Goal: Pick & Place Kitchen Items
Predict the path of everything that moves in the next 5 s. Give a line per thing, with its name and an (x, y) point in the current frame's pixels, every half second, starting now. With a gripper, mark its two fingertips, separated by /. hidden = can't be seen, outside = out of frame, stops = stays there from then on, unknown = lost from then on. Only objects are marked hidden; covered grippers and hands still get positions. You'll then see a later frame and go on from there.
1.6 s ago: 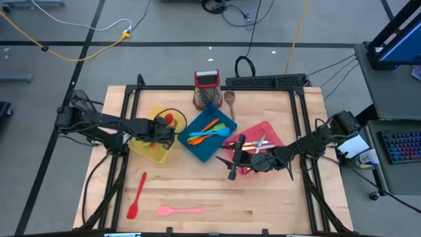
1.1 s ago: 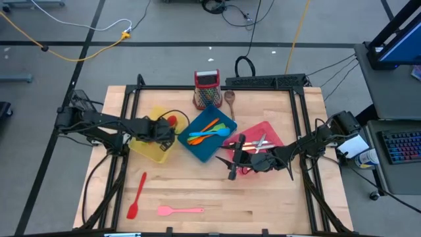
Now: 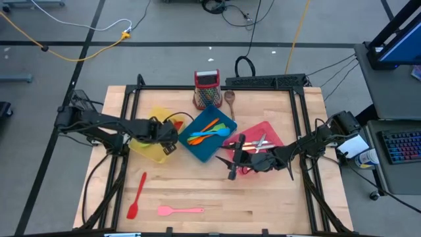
robot's left gripper: (166, 132)/(169, 137) (175, 147)/(177, 154) (184, 180)/(183, 187) (190, 202)/(189, 210) (199, 207)/(198, 214) (199, 207)/(199, 212) (200, 208)/(200, 210) (199, 209)/(199, 211) (200, 209)/(200, 211) (201, 207)/(201, 209) (203, 204)/(203, 206)
robot's right gripper: (215, 156)/(218, 147) (215, 154)/(218, 146) (215, 169)/(215, 160) (215, 169)/(215, 160) (214, 163)/(214, 154) (212, 154)/(213, 146) (212, 154)/(213, 146) (216, 175)/(214, 167) (216, 199)/(213, 191) (209, 212)/(209, 204) (204, 213)/(205, 205)

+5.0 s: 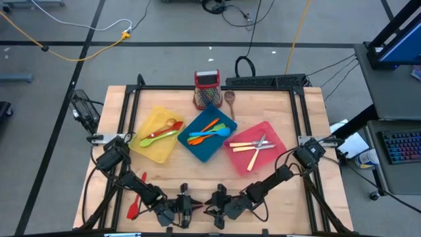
pink spatula: (179, 211) (179, 211) (178, 212) (178, 211) (179, 210) (179, 210) (179, 209) (178, 208) (170, 196) (182, 151) (182, 141)
robot's left gripper: (203, 204)/(203, 206) (206, 200)/(207, 202) (192, 205)/(192, 208) (187, 209)/(187, 211) (182, 209)/(182, 212) (184, 208)/(183, 217) (184, 208)/(184, 213) (186, 207)/(186, 208) (191, 195)/(191, 196) (188, 150)/(188, 151) (186, 139)/(186, 139)
robot's right gripper: (204, 213)/(205, 205) (204, 210)/(205, 205) (198, 213)/(198, 204) (196, 208)/(196, 203) (196, 208)/(196, 205) (196, 210)/(195, 207) (194, 210)/(194, 207) (193, 209)/(193, 206) (204, 202)/(203, 194) (228, 172)/(228, 164) (239, 161)/(241, 152)

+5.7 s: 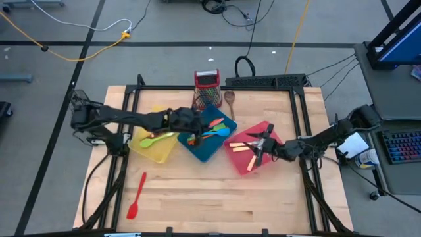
red spatula: (137, 197) (137, 197) (137, 197) (137, 197) (137, 197) (137, 197) (137, 197) (140, 197) (143, 197) (149, 198) (158, 198)
robot's left gripper: (212, 127)/(212, 128) (208, 131)/(209, 133) (208, 126)/(209, 130) (200, 131)/(201, 136) (172, 157)/(175, 161) (147, 177)/(150, 181) (138, 185)/(142, 188) (143, 186)/(146, 188) (150, 188)/(152, 189) (159, 188)/(161, 190) (164, 191)/(166, 193)
robot's right gripper: (243, 142)/(246, 134) (239, 145)/(241, 137) (239, 145)/(241, 137) (239, 145)/(241, 137) (239, 148)/(240, 141) stops

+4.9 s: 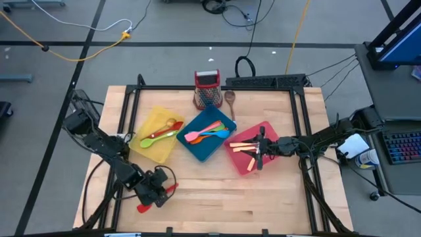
red spatula: (157, 198) (160, 198) (170, 188) (173, 184) (174, 182) (174, 182) (174, 180) (174, 180) (174, 181) (179, 184) (184, 188)
robot's left gripper: (164, 191)/(166, 193) (168, 191)/(169, 193) (179, 183)/(179, 184) (182, 178)/(182, 178) (181, 182)/(181, 185) (171, 185)/(172, 188) (171, 183)/(172, 186) (168, 179)/(168, 183) (169, 184)/(169, 185) (178, 190)/(178, 190) (183, 184)/(183, 185)
robot's right gripper: (240, 149)/(240, 142) (239, 151)/(240, 143) (222, 167)/(220, 160) (198, 180)/(196, 174) (192, 182)/(191, 176) (192, 183)/(191, 176) (193, 183)/(191, 176) (193, 183)/(191, 177) (193, 183)/(191, 177) (197, 188)/(195, 182) (201, 184)/(199, 178)

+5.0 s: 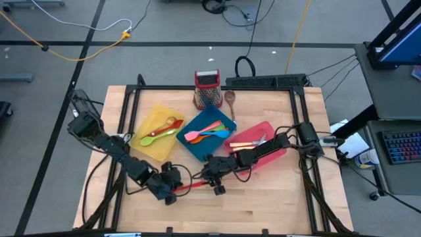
red spatula: (184, 188) (181, 188) (182, 188) (182, 188) (181, 187) (186, 188) (188, 182) (199, 154) (207, 140) stops
robot's left gripper: (183, 184)/(183, 185) (180, 186)/(181, 191) (182, 183)/(182, 188) (181, 185)/(181, 191) (181, 186)/(181, 191) (184, 186)/(184, 191) (188, 180)/(188, 185) (189, 166)/(189, 172) (188, 164)/(188, 170) (187, 154)/(188, 159) (170, 140)/(171, 146)
robot's right gripper: (201, 184)/(199, 178) (199, 185)/(197, 179) (197, 186)/(197, 180) (204, 187)/(204, 183) (204, 187)/(204, 185) (202, 187)/(202, 184) (202, 185)/(202, 182) (210, 161)/(210, 158) (220, 132)/(219, 130) (213, 133)/(211, 128) (213, 129)/(212, 123)

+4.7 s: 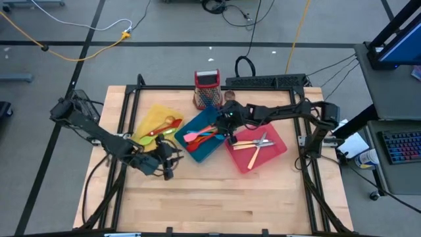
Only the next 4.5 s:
robot's left gripper: (183, 151)/(185, 156) (163, 134)/(164, 140) (171, 152)/(170, 158) (172, 136)/(172, 142) (172, 129)/(172, 135) (171, 117)/(172, 123) (174, 118)/(176, 123) (177, 113)/(179, 119) stops
robot's right gripper: (213, 133)/(211, 127) (220, 129)/(219, 123) (245, 133)/(244, 128) (262, 136)/(262, 133) (263, 137)/(263, 135) (260, 120)/(261, 118) (251, 111)/(254, 105) (233, 97)/(238, 91) (229, 99)/(234, 95) (226, 105)/(232, 101)

